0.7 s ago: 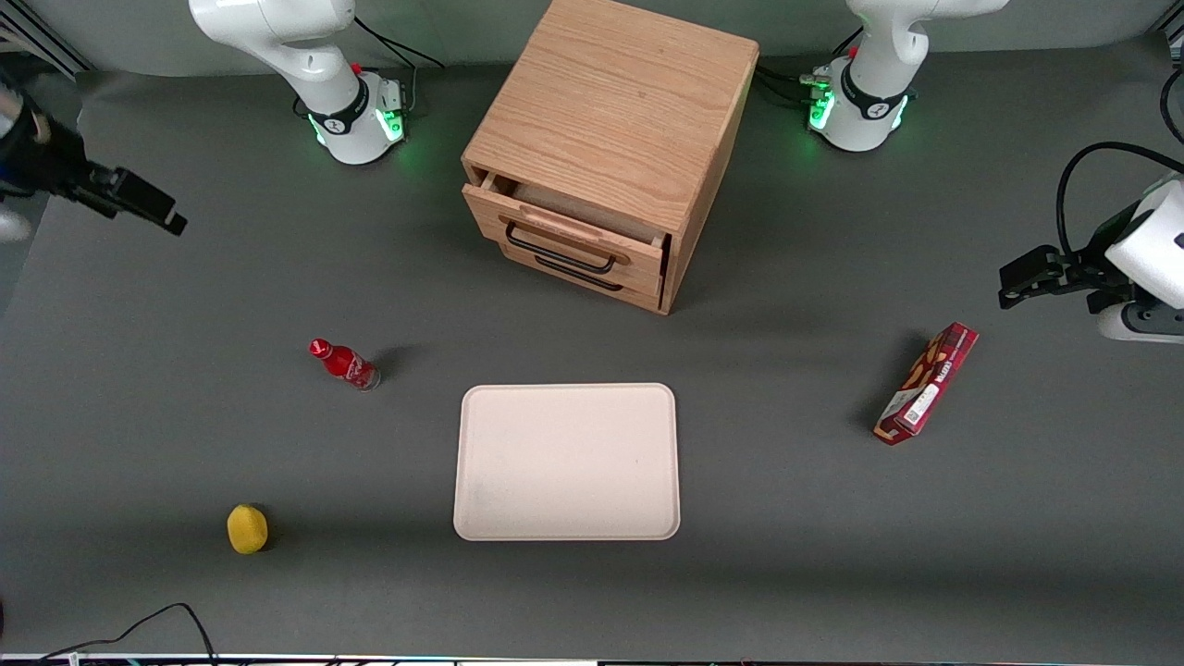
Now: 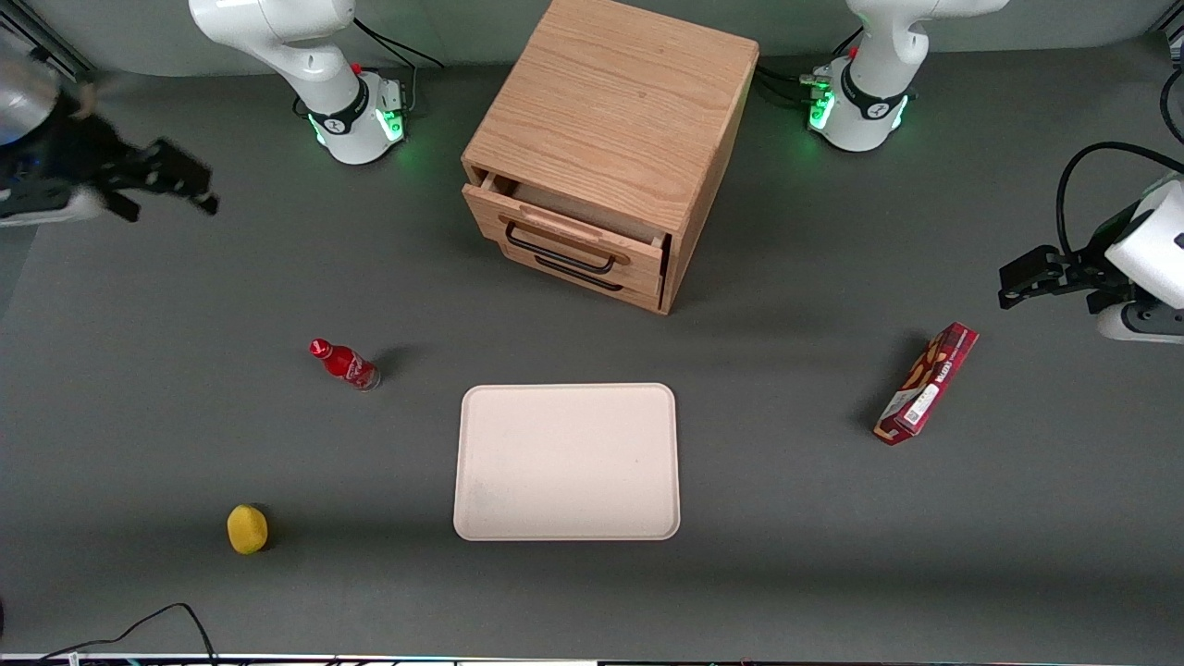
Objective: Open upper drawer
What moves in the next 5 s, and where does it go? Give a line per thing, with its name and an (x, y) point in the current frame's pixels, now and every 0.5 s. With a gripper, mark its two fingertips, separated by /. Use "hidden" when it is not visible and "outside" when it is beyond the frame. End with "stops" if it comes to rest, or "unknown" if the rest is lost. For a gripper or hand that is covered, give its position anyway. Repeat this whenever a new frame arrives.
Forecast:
wooden upper drawer with black handle: (596, 159) (596, 159) (596, 159) (596, 159) (596, 159) (594, 164) (583, 187) (563, 230) (543, 275) (535, 294) (535, 294)
gripper: (142, 215)/(214, 209) (313, 214)/(364, 163) (467, 266)/(496, 210) (505, 280)/(531, 225) (517, 288)/(542, 234) (526, 304)/(551, 252) (514, 332)/(541, 280) (489, 383)/(518, 333) (441, 429)/(472, 377) (392, 440)/(428, 382) (279, 327)/(344, 270)

